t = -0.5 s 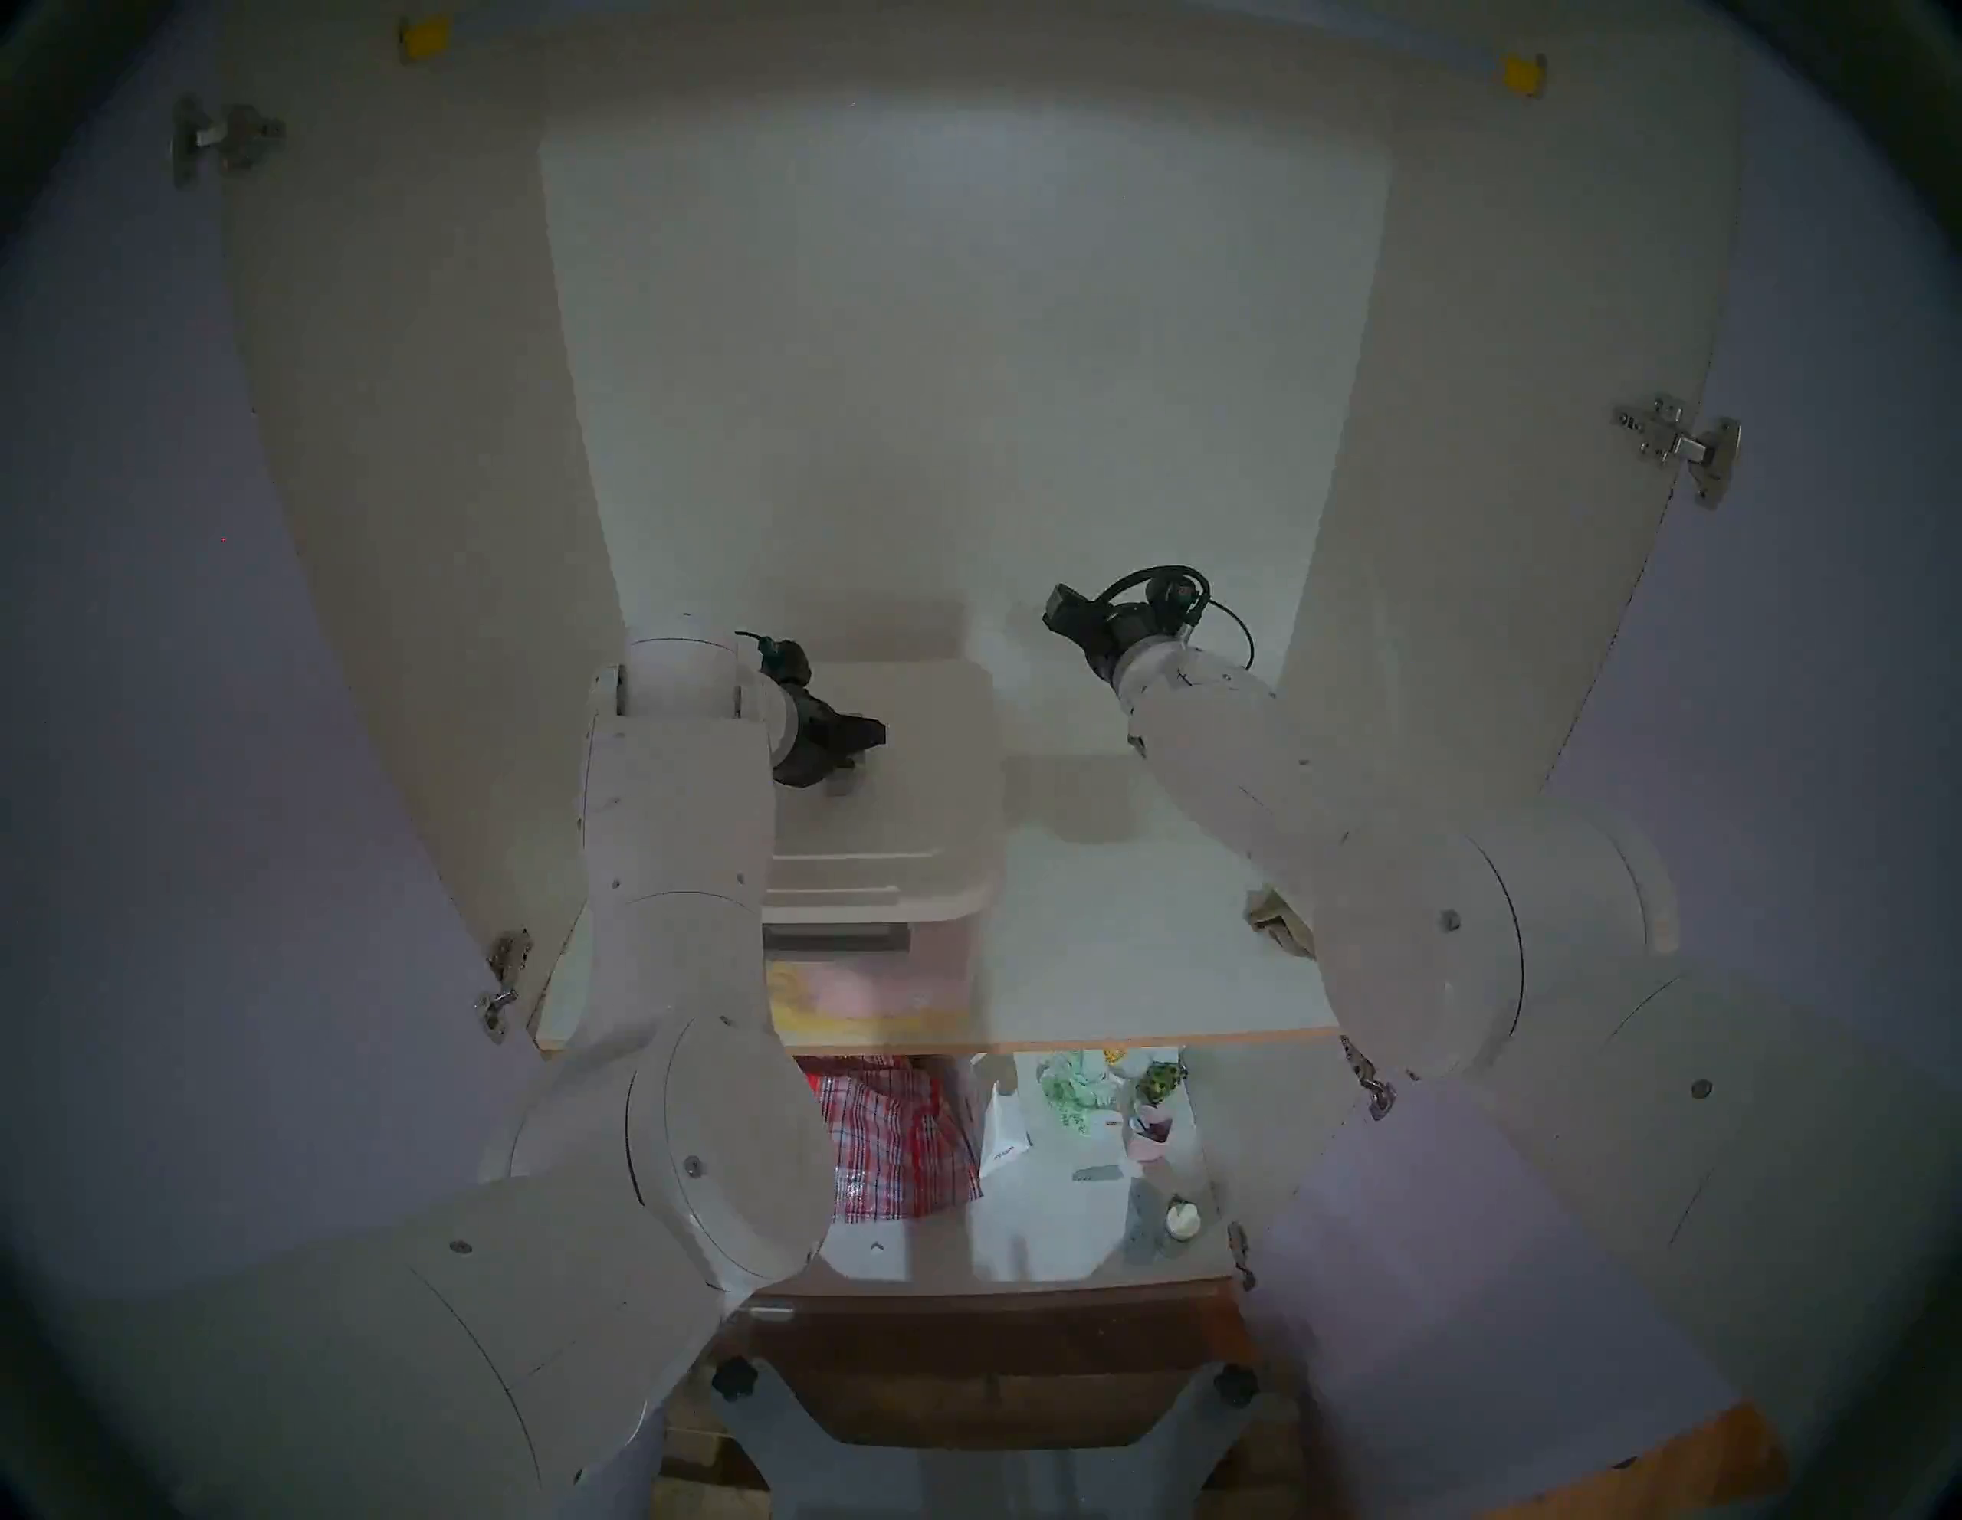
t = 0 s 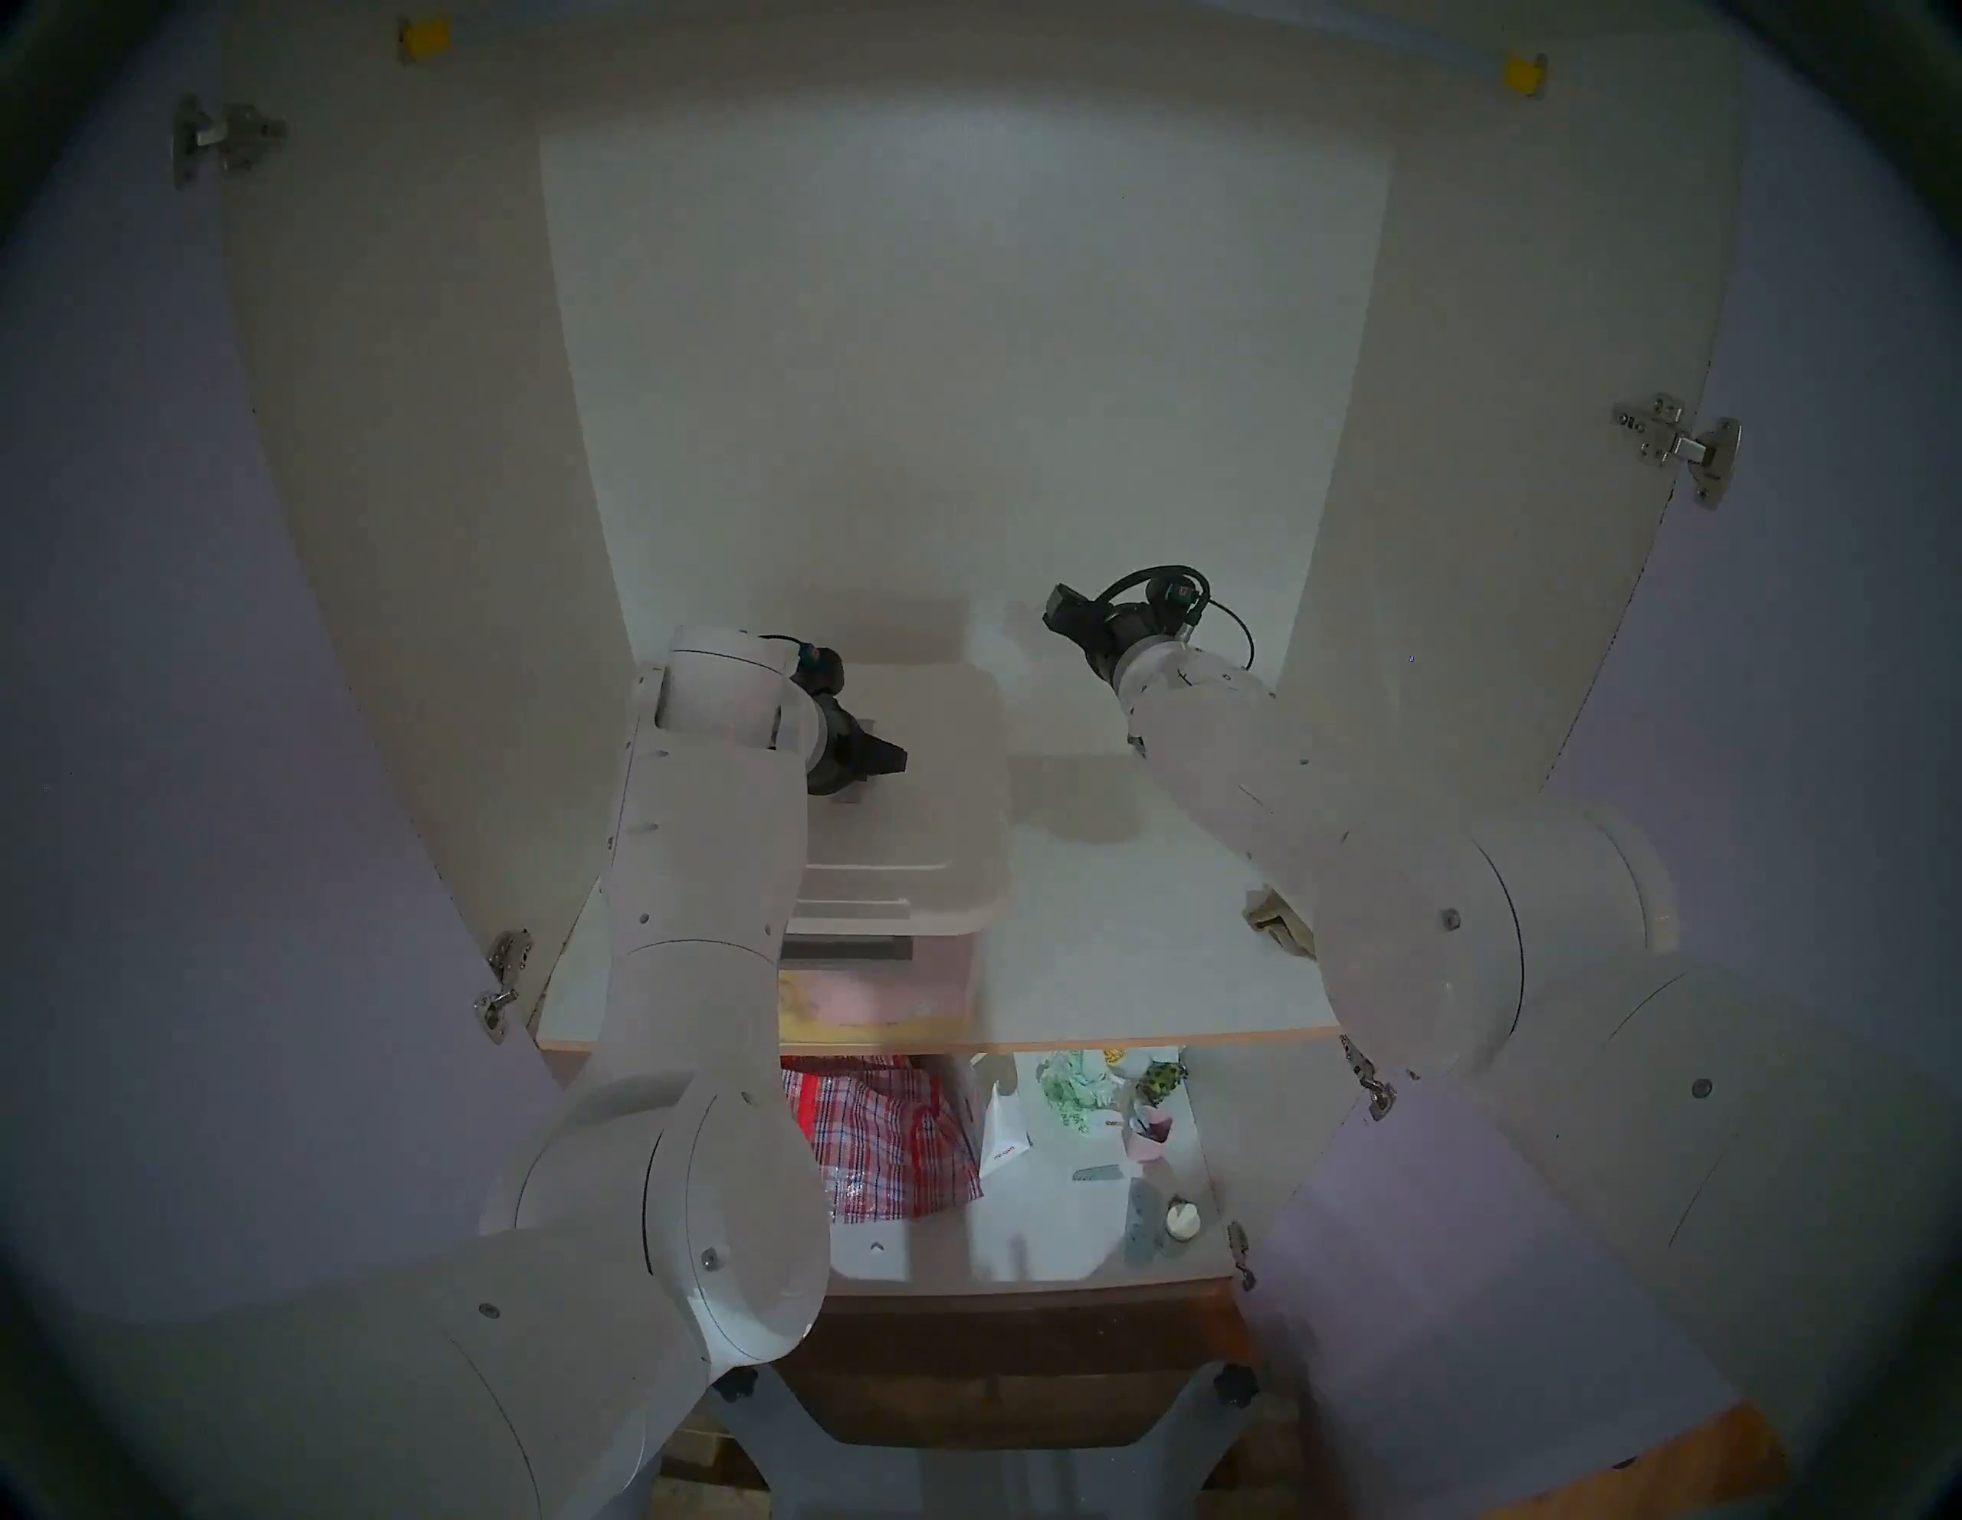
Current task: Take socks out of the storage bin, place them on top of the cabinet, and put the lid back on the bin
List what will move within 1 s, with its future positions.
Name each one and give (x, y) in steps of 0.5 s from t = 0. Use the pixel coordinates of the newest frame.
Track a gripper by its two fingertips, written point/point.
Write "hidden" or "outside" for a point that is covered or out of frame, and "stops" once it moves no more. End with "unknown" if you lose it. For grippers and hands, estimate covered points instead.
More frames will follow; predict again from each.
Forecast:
robot's left gripper: (859, 762)/(869, 764) (808, 700)/(883, 707) (664, 598)/(744, 606)

